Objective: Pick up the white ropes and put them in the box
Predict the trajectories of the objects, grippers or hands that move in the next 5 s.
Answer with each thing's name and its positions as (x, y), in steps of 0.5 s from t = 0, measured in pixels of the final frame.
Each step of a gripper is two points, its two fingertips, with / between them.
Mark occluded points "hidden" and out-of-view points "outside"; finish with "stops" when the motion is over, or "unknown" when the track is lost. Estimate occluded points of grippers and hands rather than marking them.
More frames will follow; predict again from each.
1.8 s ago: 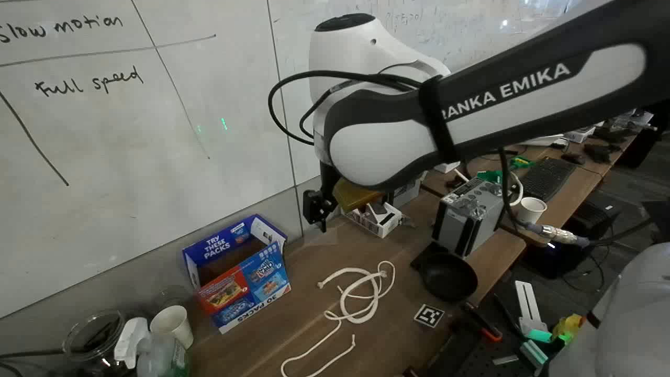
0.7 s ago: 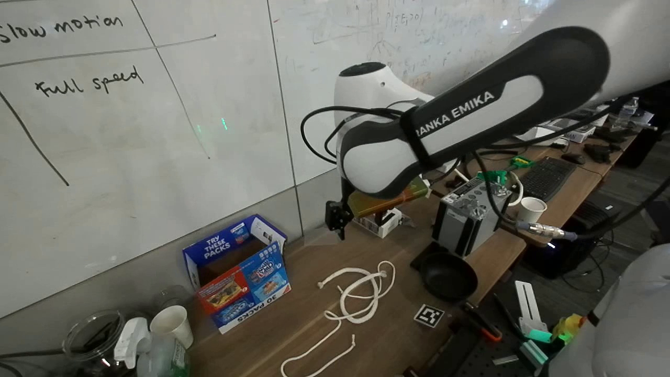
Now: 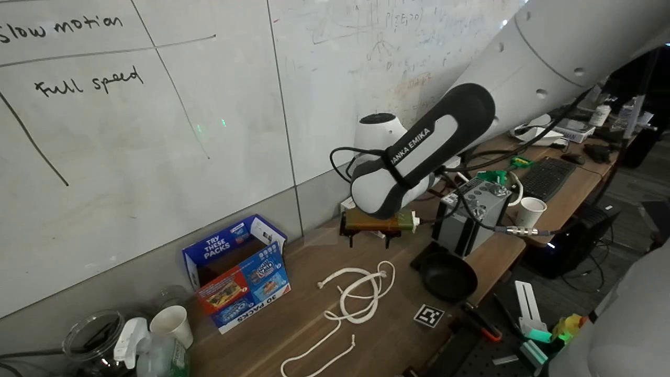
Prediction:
thick white rope: (353, 294) (353, 294) (353, 294) (353, 294) (353, 294) (353, 294) (353, 294) (353, 294) (352, 292) (350, 288) (338, 280)
gripper: (385, 244)/(353, 244) (385, 271)/(357, 262) (388, 294)/(365, 278) (385, 299)/(364, 283) (387, 301)/(366, 285) (390, 305)/(369, 289) (391, 306)/(370, 290) (391, 307)/(370, 292) (386, 304)/(370, 292) (379, 299)/(374, 296) (364, 282)/(361, 280)

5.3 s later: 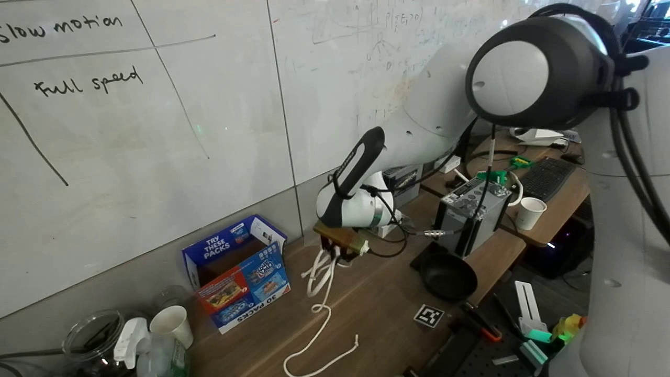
thick white rope: (320, 271) (274, 261) (251, 260) (229, 259) (211, 260) (224, 268) (236, 276) (247, 283) (253, 287) stops
thin white rope: (320, 317) (306, 301) (292, 295) (279, 291) (269, 288) (275, 296) (282, 304) (286, 310) stops
gripper: (338, 264)/(334, 262) (287, 235)/(283, 233) (237, 208)/(232, 206) (208, 208)/(202, 206) (218, 213)/(214, 211) (242, 228)/(238, 227) (261, 246)/(257, 245) (260, 248)/(256, 248) (259, 237)/(238, 234) (266, 227)/(236, 228) (276, 226)/(243, 234)

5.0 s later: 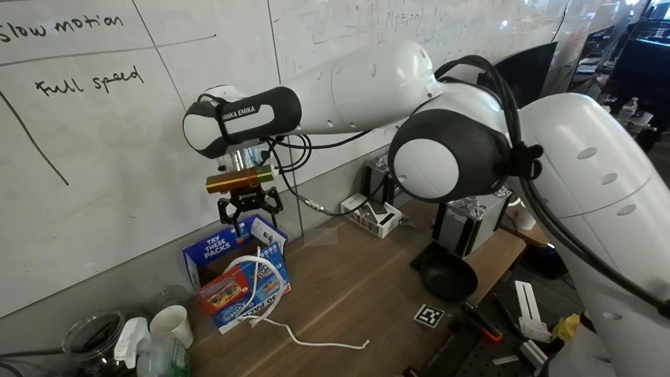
gripper: (276, 226)/(243, 234) (294, 244)/(262, 258) (330, 282)/(305, 302) (348, 313)/(329, 337) (346, 330)/(331, 360) (334, 324)/(319, 354) (330, 322)/(316, 349) (324, 329)/(311, 356) (316, 333)/(303, 360) (312, 332)/(301, 361) (311, 330)/(302, 360)

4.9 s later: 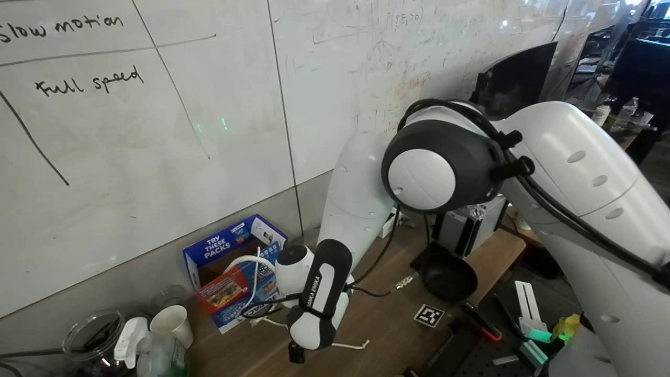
thick white rope: (256, 287) (256, 287) (256, 287) (256, 287) (256, 287) (258, 283) (259, 278) stops
thin white rope: (285, 313) (285, 313) (285, 313) (285, 311) (283, 301) (269, 282) (263, 271) (261, 263) stops
gripper: (311, 331)/(302, 360) (310, 331)/(302, 357) (306, 339)/(303, 349) (305, 340)/(304, 343) (290, 304)/(289, 307) (272, 266)/(270, 269) (253, 245)/(251, 248) (242, 226)/(239, 229) (236, 217)/(233, 220) stops

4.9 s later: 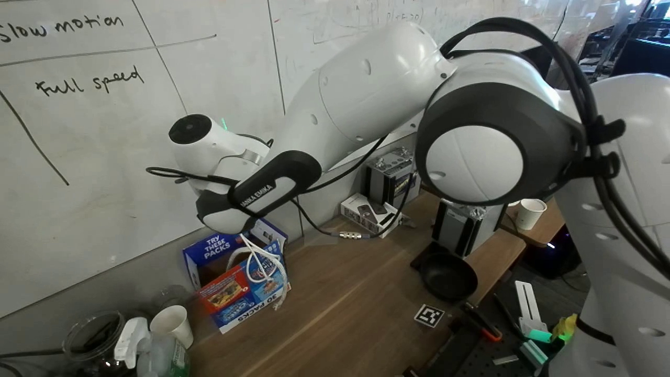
gripper: (231, 217)/(228, 219) (235, 231)/(232, 233) (242, 233)/(240, 235) (242, 232)/(234, 237) (250, 224)/(228, 240) (249, 209)/(222, 229) (251, 215)/(226, 236) (270, 211)/(246, 230) (301, 225)/(276, 243) (316, 253)/(293, 273) (301, 273)/(280, 295)

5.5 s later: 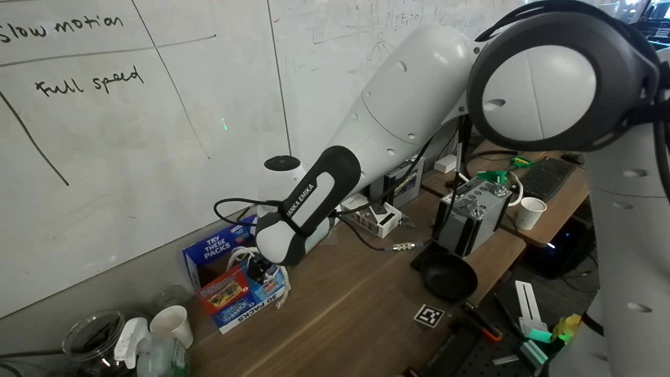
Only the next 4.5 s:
thick white rope: (261, 273) (261, 273) (261, 273) (261, 273) (261, 273) (260, 273) (255, 273) (239, 262) (222, 249) (210, 237)
thin white rope: (263, 263) (263, 263) (263, 263) (263, 263) (262, 262) (261, 262) (257, 261) (249, 256) (239, 251) (230, 246)
gripper: (283, 261)/(261, 281) (281, 255)/(261, 276) (284, 254)/(266, 276) (283, 254)/(265, 276) (282, 251)/(264, 273) (277, 259)/(268, 271) (267, 263)/(265, 265) (246, 251)/(244, 253) (226, 228)/(224, 230) (206, 204)/(203, 206)

